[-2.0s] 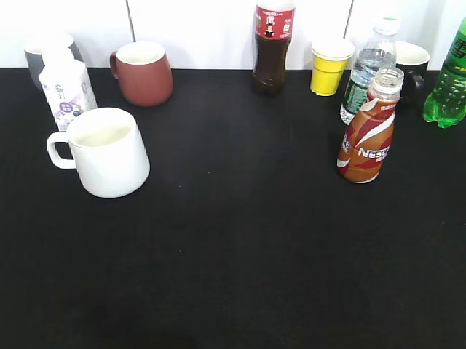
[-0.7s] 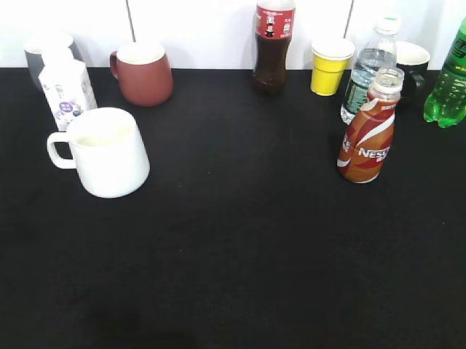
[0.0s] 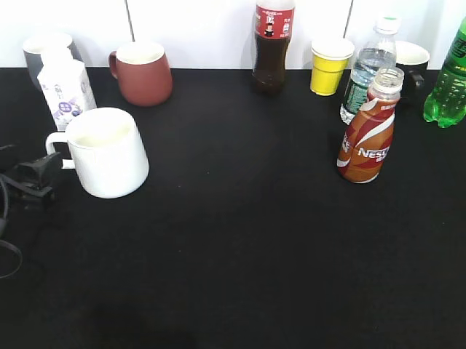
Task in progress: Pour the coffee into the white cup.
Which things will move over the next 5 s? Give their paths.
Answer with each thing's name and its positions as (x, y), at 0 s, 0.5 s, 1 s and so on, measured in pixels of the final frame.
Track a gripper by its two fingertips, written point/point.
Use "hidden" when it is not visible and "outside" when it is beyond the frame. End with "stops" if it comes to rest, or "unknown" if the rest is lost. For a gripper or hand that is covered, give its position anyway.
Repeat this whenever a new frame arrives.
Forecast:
white mug: (104, 152) (104, 152) (104, 152) (106, 146) (142, 141) (171, 152) (173, 153) (173, 153) (173, 153) (217, 169) (324, 153)
brown Nescafe coffee bottle: (369, 129) (369, 129) (369, 129) (369, 129) (369, 129) (369, 129) (369, 129) (369, 129) (363, 126) (378, 80) (417, 36)
robot's left gripper: (17, 155)/(54, 159) (26, 154)/(62, 158) (35, 148)/(70, 151) (65, 128)/(77, 130) (109, 101)/(112, 102) (152, 113)/(155, 114) (152, 114)/(155, 115) (152, 114)/(155, 116) (152, 114)/(155, 116) (192, 124)/(194, 126) (297, 99)/(300, 102)
robot's right gripper: outside outside outside outside outside outside (395, 170)/(425, 167) (361, 163)/(399, 152) (326, 141)/(351, 131) (329, 106)/(354, 90) (371, 51)/(400, 2)

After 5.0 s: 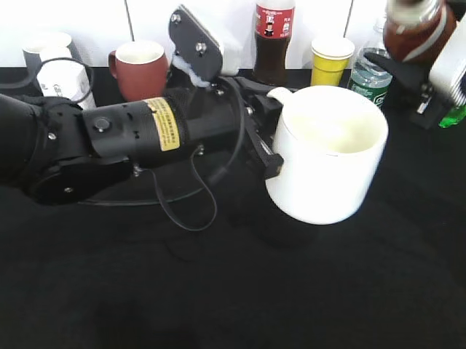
white mug: (324, 153) (334, 151) (335, 153) (333, 156) (332, 160) (270, 146) (179, 125) (147, 125) (146, 129) stops
brown Nescafe coffee bottle: (417, 36) (419, 36) (415, 39) (415, 37) (416, 35) (416, 35) (415, 37) (415, 38) (416, 37) (402, 70) (387, 105)
robot's left gripper: (297, 99)/(300, 102) (308, 94)/(311, 97) (309, 95)/(313, 98) (309, 97)/(312, 100) (304, 109)/(307, 112) (306, 90)/(309, 92) (157, 94)/(160, 95) (114, 108)/(117, 109) (103, 110)/(118, 112) (67, 104)/(84, 109) (67, 95)/(84, 103)
robot's right gripper: (371, 51)/(400, 2) (373, 49)/outside (375, 48)/outside (380, 43)/outside (382, 41)/outside (360, 58)/(387, 9) (358, 48)/(389, 31) (358, 47)/(389, 31) (358, 48)/(389, 31) (363, 89)/(394, 80) (346, 132)/(374, 123)

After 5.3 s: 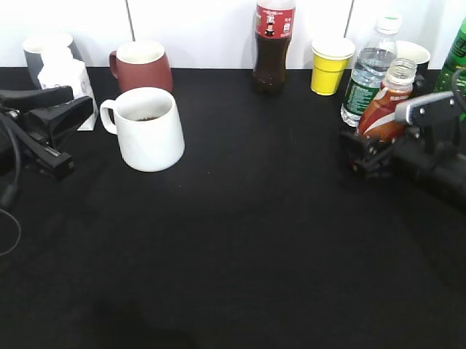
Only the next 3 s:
robot's left gripper: (69, 95)/(86, 103) (68, 134)/(84, 137) (41, 120)/(62, 118) outside outside outside outside
robot's right gripper: (344, 138)/(376, 129) (377, 154)/(416, 142) (456, 169)/outside outside outside stops

